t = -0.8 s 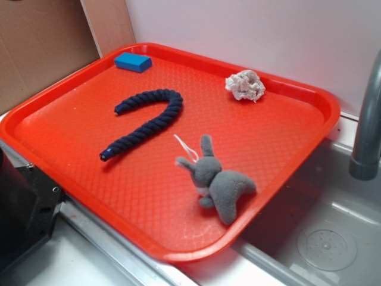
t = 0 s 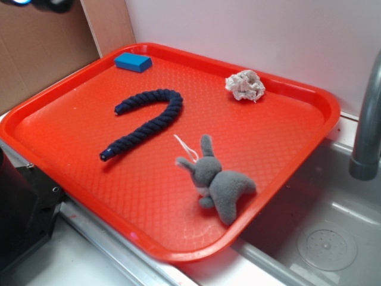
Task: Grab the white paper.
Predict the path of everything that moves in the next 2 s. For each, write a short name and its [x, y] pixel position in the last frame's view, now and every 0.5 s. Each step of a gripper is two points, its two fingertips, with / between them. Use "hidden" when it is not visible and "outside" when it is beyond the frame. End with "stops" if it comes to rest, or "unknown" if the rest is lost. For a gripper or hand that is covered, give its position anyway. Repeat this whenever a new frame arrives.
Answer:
robot's right gripper: [32, 3]/[66, 6] [116, 30]/[154, 30] [176, 55]/[214, 58] [229, 79]/[263, 85] [243, 88]/[266, 95]

